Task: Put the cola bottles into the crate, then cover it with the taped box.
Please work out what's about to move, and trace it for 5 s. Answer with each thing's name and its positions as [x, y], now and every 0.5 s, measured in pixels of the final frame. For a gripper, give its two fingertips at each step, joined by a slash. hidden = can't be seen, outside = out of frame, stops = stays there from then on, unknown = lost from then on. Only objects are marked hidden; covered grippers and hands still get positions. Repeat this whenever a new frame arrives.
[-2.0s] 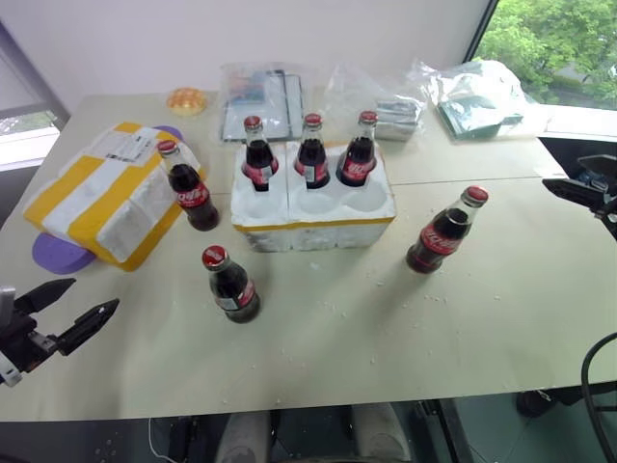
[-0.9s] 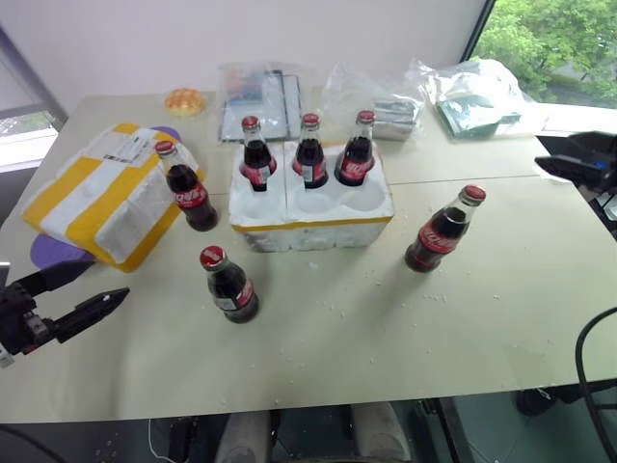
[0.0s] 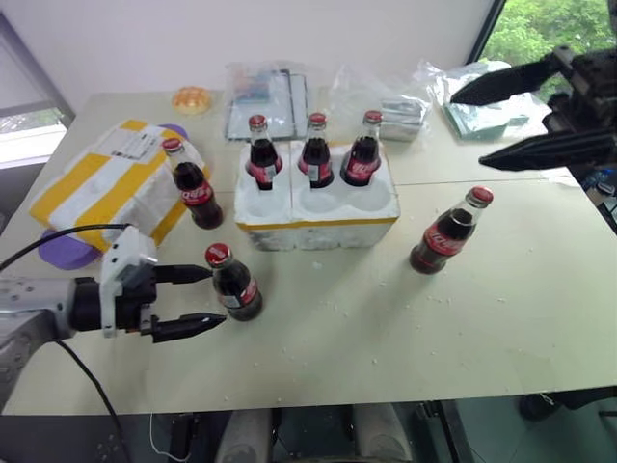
glass cola bottle: [235, 285] [237, 283] [235, 276] [271, 213] [307, 150] [325, 161] [329, 183] stops
white foam box with yellow tape: [121, 190] [121, 190] [121, 190] [121, 190] [121, 190] [121, 190] [121, 190] [127, 186] [132, 183] stops
left gripper: [213, 273]/[227, 317] [241, 274]/[257, 311] [242, 268]/[258, 302] [280, 210]/[296, 241] [317, 152]/[334, 181] [331, 162]/[345, 192] [334, 180]/[346, 214] [256, 193]/[279, 227] [173, 189]/[209, 219] [170, 179]/[206, 190] [185, 176]/[221, 188]
right gripper: [449, 100]/[478, 161] [448, 107]/[480, 168] [447, 118]/[474, 174] [440, 130]/[461, 185] [433, 141]/[448, 196] [434, 141]/[445, 194] [433, 140]/[441, 192] [427, 139]/[435, 190] [418, 138]/[427, 186] [414, 135]/[422, 183] [414, 131]/[422, 180]

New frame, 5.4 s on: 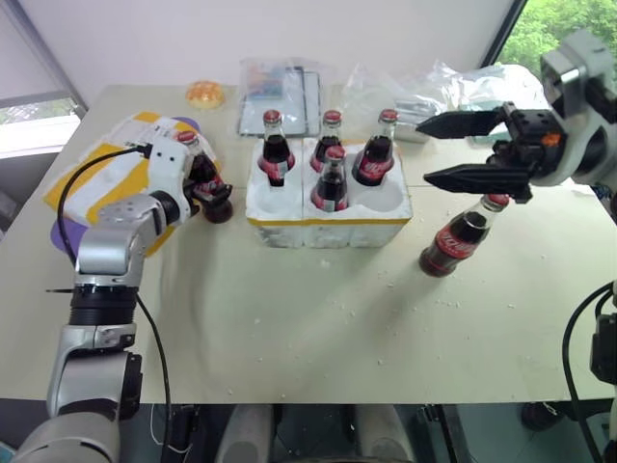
glass cola bottle: [207, 180] [190, 175] [215, 137] [248, 147] [268, 168] [273, 183] stops
left gripper: [198, 173]/[232, 187] [188, 169]/[219, 185] [222, 136]/[249, 160] [254, 146]/[273, 173] [271, 166]/[287, 195] [274, 178]/[287, 212] [269, 185]/[277, 225] [264, 191]/[266, 238] [271, 191]/[277, 237] [271, 188]/[280, 234] [274, 189]/[283, 236]
right gripper: [415, 128]/[422, 176] [417, 129]/[425, 178] [419, 129]/[426, 177] [426, 136]/[429, 183] [428, 137]/[429, 185] [450, 148]/[447, 193] [504, 178]/[493, 215] [558, 207]/[540, 236] [500, 244]/[470, 262] [465, 229]/[436, 246] [453, 219]/[423, 233]

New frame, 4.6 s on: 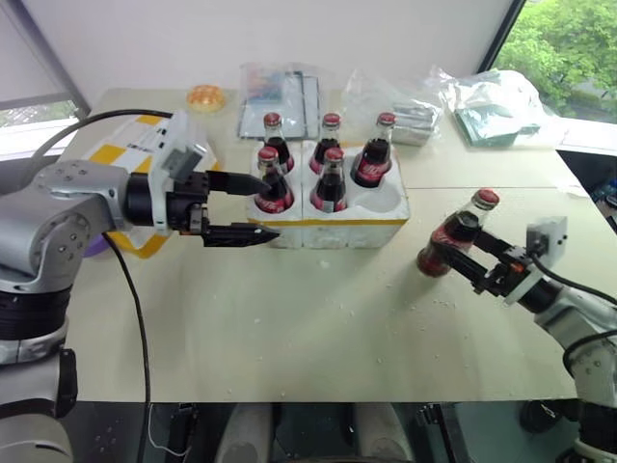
glass cola bottle: [455, 236] [464, 226] [457, 205] [416, 193] [384, 186] stops
white foam box with yellow tape: [132, 183] [132, 183] [132, 183] [132, 183] [132, 183] [132, 183] [132, 183] [132, 183] [135, 178] [130, 175] [119, 167]
left gripper: [271, 187]/[281, 233] [275, 190]/[284, 237] [277, 192]/[286, 240] [276, 191]/[286, 240] [275, 190]/[286, 239] [185, 194]/[219, 231] [123, 214]/[150, 243] [85, 223]/[96, 241] [88, 211]/[96, 227] [77, 203]/[84, 215] [56, 189]/[64, 201]
right gripper: [459, 225]/[431, 241] [456, 214]/[426, 229] [447, 194]/[420, 210] [408, 179]/[382, 201] [376, 169]/[351, 194] [448, 142]/[425, 176] [456, 133]/[445, 180] [439, 121]/[438, 178] [445, 113]/[441, 170] [447, 109]/[440, 165] [447, 108]/[438, 163]

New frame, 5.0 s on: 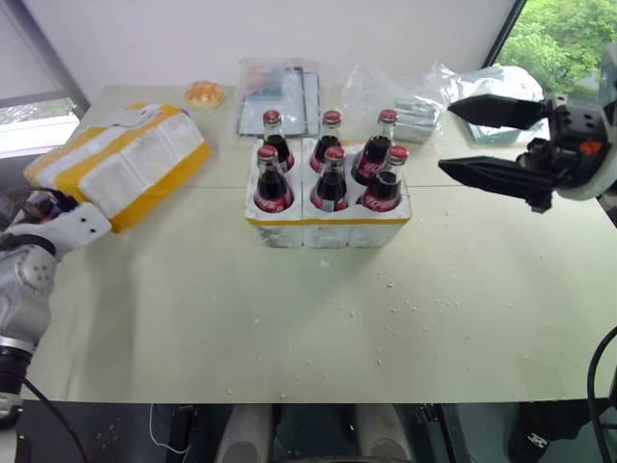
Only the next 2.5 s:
white foam box with yellow tape: [119, 167] [141, 31] [314, 90] [339, 109] [335, 140] [335, 151]
left gripper: [56, 189]/[64, 201] [35, 41]/[42, 58] [183, 83]/[190, 102] [221, 89]/[224, 109] [235, 107]/[231, 138] [232, 121]/[227, 169]
right gripper: [447, 108]/[438, 163] [454, 123]/[441, 172] [447, 136]/[435, 179] [463, 135]/[449, 178] [470, 134]/[456, 176] [470, 135]/[457, 176]

